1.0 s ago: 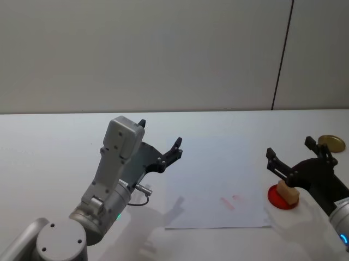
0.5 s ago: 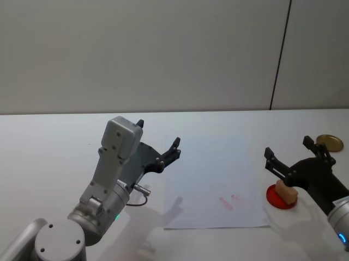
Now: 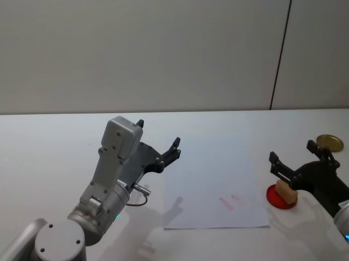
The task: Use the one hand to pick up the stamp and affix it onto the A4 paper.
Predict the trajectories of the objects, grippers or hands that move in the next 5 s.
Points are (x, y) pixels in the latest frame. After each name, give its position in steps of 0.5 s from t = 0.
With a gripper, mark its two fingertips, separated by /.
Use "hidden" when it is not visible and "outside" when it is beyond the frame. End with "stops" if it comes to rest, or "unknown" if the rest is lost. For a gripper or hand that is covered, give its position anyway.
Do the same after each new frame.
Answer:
wooden stamp: (288, 192) (288, 192) (288, 192) (288, 192) (288, 192) (285, 190) (269, 183) (252, 176) (238, 172) (233, 177) (232, 177)
right gripper: (272, 153)/(310, 141) (276, 168)/(311, 156) (278, 182)/(310, 169) (276, 190)/(304, 177) (281, 188)/(299, 180) (286, 183)/(295, 179) (270, 176)/(279, 172) (255, 170)/(263, 165) (241, 165)/(249, 160) (234, 170)/(242, 165) (232, 171)/(239, 166)

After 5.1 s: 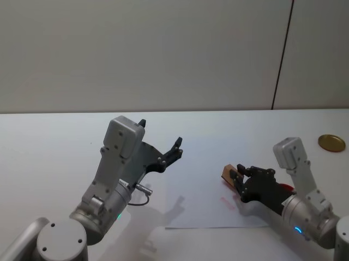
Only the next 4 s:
wooden stamp: (232, 177) (232, 179) (236, 175) (243, 163) (252, 155) (265, 167) (277, 179) (287, 188) (288, 190)
right gripper: (231, 171)/(239, 166) (232, 173)/(239, 168) (236, 169)/(243, 164) (244, 156)/(252, 151) (253, 148)/(262, 144) (266, 161)/(274, 156) (278, 173)/(286, 168) (285, 184)/(295, 179) (280, 188)/(302, 177)

